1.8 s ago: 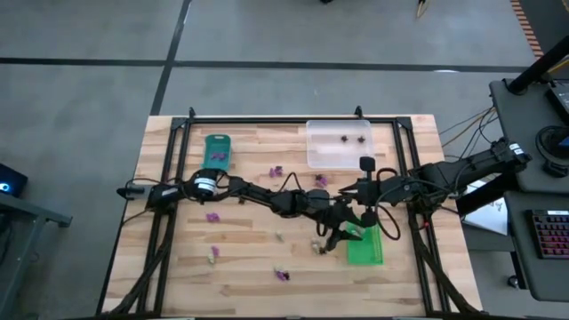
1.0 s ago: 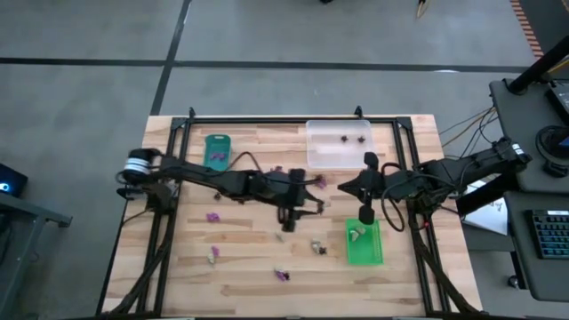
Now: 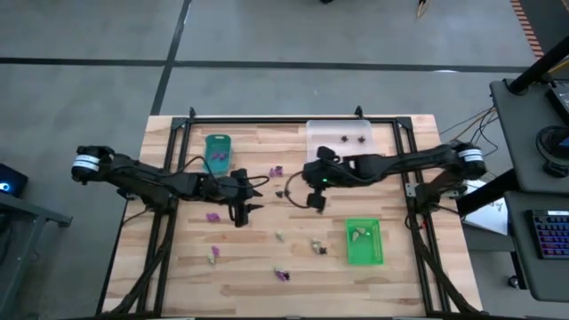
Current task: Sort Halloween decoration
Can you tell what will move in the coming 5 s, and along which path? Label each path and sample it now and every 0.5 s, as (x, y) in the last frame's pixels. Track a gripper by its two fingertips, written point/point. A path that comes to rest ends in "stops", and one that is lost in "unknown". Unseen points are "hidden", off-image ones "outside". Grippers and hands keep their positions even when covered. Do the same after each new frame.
black toy spider: hidden hidden hidden hidden hidden hidden hidden (280, 177) (303, 161) (318, 145) (323, 141)
robot's left gripper: (262, 196)/(263, 206) (248, 196)/(250, 204) (247, 191)/(249, 199) (246, 191)/(248, 198) (247, 192)/(247, 192) (250, 191)/(250, 191) (259, 187)/(259, 187) (275, 176)/(275, 176) (305, 161)/(305, 161) (316, 142)/(316, 142) (321, 138)/(321, 139)
robot's right gripper: (303, 178)/(303, 178) (290, 186)/(290, 186) (291, 185)/(291, 185) (291, 185)/(291, 185) (291, 185)/(291, 185) (293, 185)/(293, 185) (297, 191)/(297, 191) (313, 192)/(313, 192) (326, 188)/(326, 188) stops

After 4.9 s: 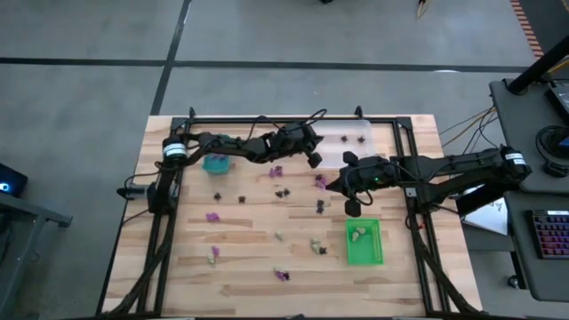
black toy spider: (322, 139) (325, 151) stops
robot's left gripper: (321, 138)/(321, 139) (320, 138)/(322, 142) (308, 160)/(309, 166) (275, 189)/(275, 196) (241, 200)/(241, 206) (218, 204)/(220, 210) (206, 213)/(207, 219) (207, 214)/(207, 220) (211, 215)/(212, 221) (213, 218)/(213, 218) (222, 215)/(222, 215)

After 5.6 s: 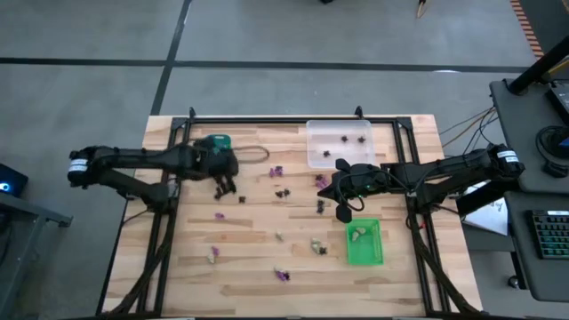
robot's left gripper: (226, 164)/(226, 164) (213, 149)/(213, 149) (213, 146)/(213, 147) (211, 143)/(213, 146) (222, 144)/(225, 147) (250, 151)/(253, 155) (270, 184)/(270, 189) (277, 205)/(276, 211) (276, 203)/(276, 208) (260, 196)/(261, 201) (247, 197)/(248, 202)
robot's right gripper: (318, 195)/(318, 194) (318, 195)/(318, 194) (318, 195)/(318, 194) (318, 194)/(318, 194) (318, 193)/(318, 193) (315, 190)/(315, 189) (316, 191)/(316, 191) (323, 198)/(323, 198) (316, 206)/(316, 206) (299, 211)/(299, 211) (285, 226)/(285, 225)

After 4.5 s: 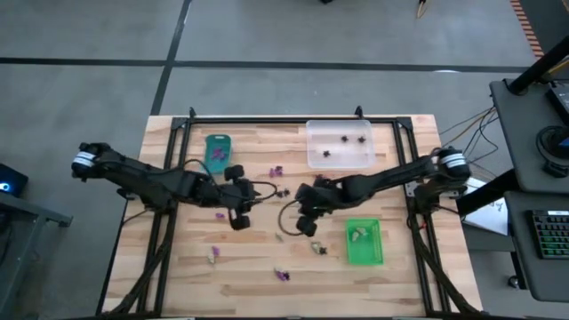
robot's left gripper: (260, 196)/(261, 201) (247, 197)/(248, 202) (248, 186)/(249, 192) (253, 178)/(254, 183) (259, 179)/(260, 185) (260, 180)/(261, 186) (255, 180)/(256, 185) (254, 183)/(256, 188) stops
robot's right gripper: (299, 211)/(299, 211) (285, 226)/(285, 225) (276, 235)/(277, 233) (278, 235)/(282, 228) (278, 235)/(281, 231) (281, 233)/(282, 231) (321, 223)/(322, 221) (342, 230)/(343, 229) (340, 222)/(341, 220) (335, 227)/(335, 218) (335, 228)/(335, 216)

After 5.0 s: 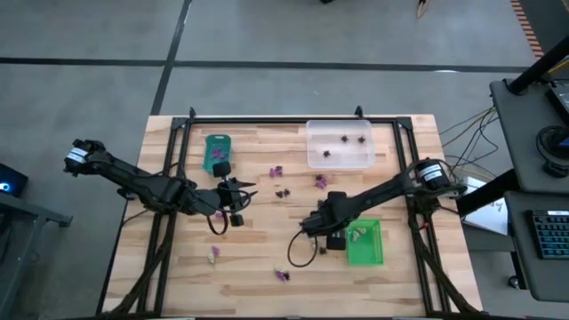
robot's right gripper: (335, 228)/(335, 216) (334, 225)/(334, 217) (332, 222)/(332, 220) (326, 222)/(326, 221) (330, 234)/(331, 229) (338, 235)/(339, 226) (342, 234)/(343, 226) (340, 235)/(341, 228) (339, 231)/(339, 231) (332, 231)/(332, 230) (348, 234)/(348, 233)

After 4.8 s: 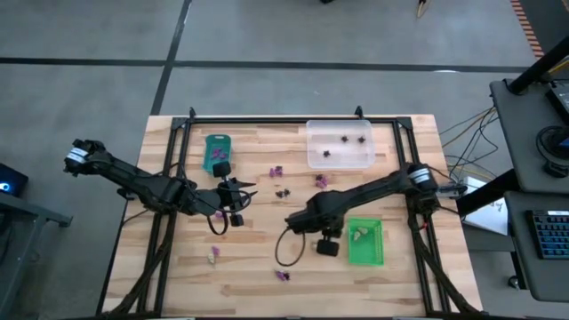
robot's left gripper: (256, 185)/(257, 190) (256, 185)/(257, 190) (256, 185)/(257, 190) (255, 186)/(257, 191) (255, 187)/(257, 192) (248, 193)/(251, 197) (248, 202)/(249, 207) (245, 206)/(245, 210) (246, 199)/(247, 203) (243, 201)/(243, 205) (241, 195)/(242, 203)
robot's right gripper: (337, 231)/(337, 231) (357, 240)/(357, 240) (360, 243)/(360, 243) (357, 242)/(358, 239) (349, 239)/(350, 232) (320, 230)/(319, 223) (296, 198)/(296, 193) (293, 188)/(293, 184) (293, 183)/(294, 180) (289, 176)/(290, 172) (288, 179)/(289, 175)

